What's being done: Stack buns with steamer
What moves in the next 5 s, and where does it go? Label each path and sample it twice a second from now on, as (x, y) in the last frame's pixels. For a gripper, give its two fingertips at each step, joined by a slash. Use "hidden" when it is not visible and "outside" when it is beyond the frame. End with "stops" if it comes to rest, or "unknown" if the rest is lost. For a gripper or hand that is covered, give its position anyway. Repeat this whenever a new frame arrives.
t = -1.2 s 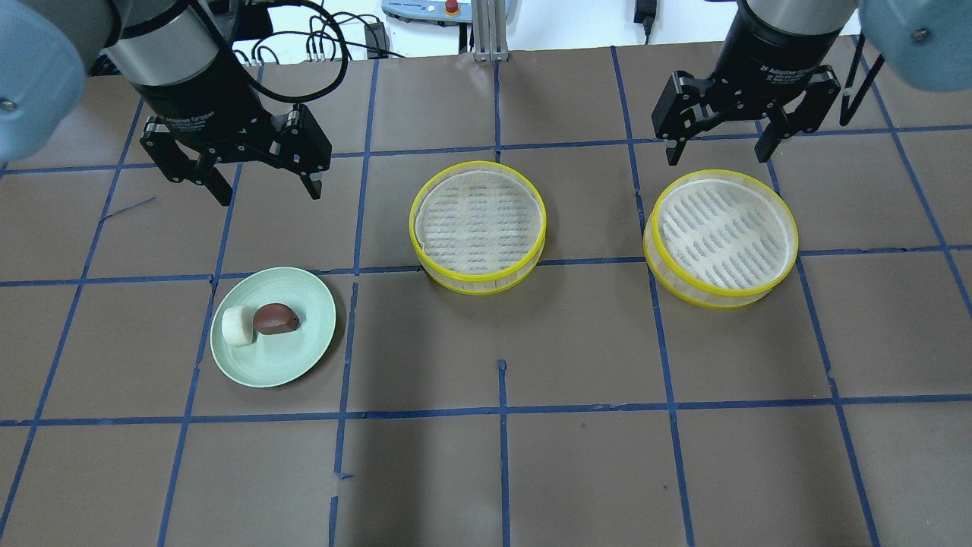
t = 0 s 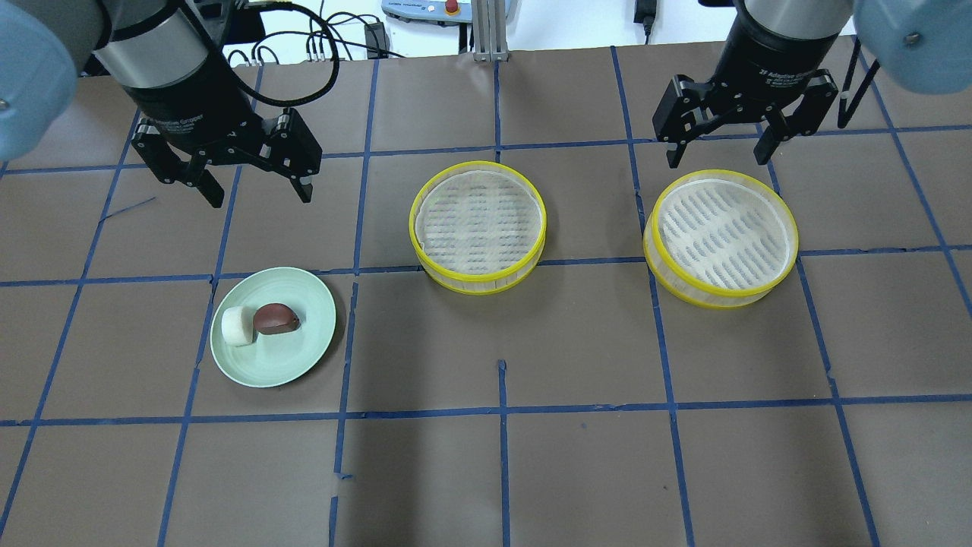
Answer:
white bun: (237, 325) (237, 325) (237, 325) (237, 325) (236, 319) (239, 292) (303, 248) (413, 216) (460, 220) (466, 226) (466, 226)
yellow-rimmed steamer basket: (721, 239) (721, 239) (721, 239) (721, 239) (721, 239) (727, 241) (738, 226) (733, 197) (713, 181) (677, 163) (571, 165)
robot's left gripper: (224, 259)/(288, 259) (222, 297)/(274, 304) (209, 313)/(257, 320) (224, 322)/(243, 325) (232, 321)/(233, 322) (220, 293)/(221, 293) (279, 246)/(279, 246) (407, 212)/(408, 211) (441, 220)/(459, 211) (358, 240)/(410, 227) (270, 306)/(321, 305)
robot's right gripper: (734, 155)/(806, 151) (777, 177)/(837, 171) (784, 205)/(839, 201) (783, 223)/(836, 218) (775, 236)/(825, 233) (787, 239)/(804, 238) (802, 221)/(807, 221) (805, 191)/(810, 191) (779, 179)/(785, 180) (750, 163)/(756, 163) (646, 172)/(652, 173)

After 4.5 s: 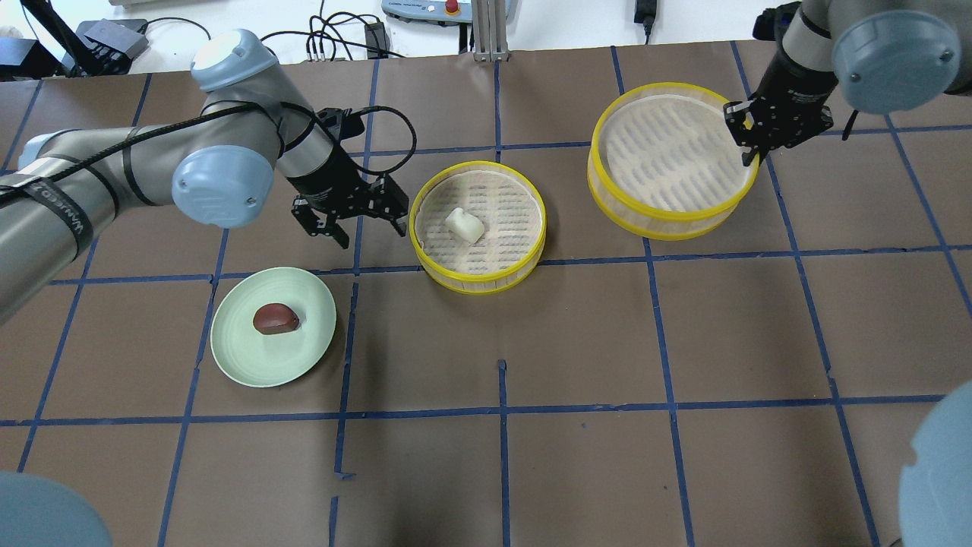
brown bun: (275, 318) (275, 318) (274, 316) (272, 314) (301, 276) (342, 223) (384, 170) (419, 205) (438, 230) stops
yellow-rimmed steamer basket: (673, 161) (562, 165) (522, 182) (490, 200) (479, 206) stops
robot's left gripper: (350, 245)/(402, 233) (265, 309)/(316, 309) (249, 326)/(288, 328) (257, 323)/(276, 324) (292, 284)/(299, 282) (336, 223)/(340, 219) (385, 178)/(388, 172) (430, 177)/(434, 170) (408, 196)/(440, 146) (330, 176)/(381, 140) (263, 160)/(337, 147)
robot's right gripper: (743, 162)/(749, 162) (637, 174)/(643, 175) (563, 204)/(568, 206) (547, 219)/(552, 220) (543, 222)/(548, 223) (542, 224)/(547, 226) (535, 220)/(554, 226) (573, 174)/(632, 189) (642, 135)/(720, 148) (685, 137)/(771, 136) (686, 138)/(770, 135)

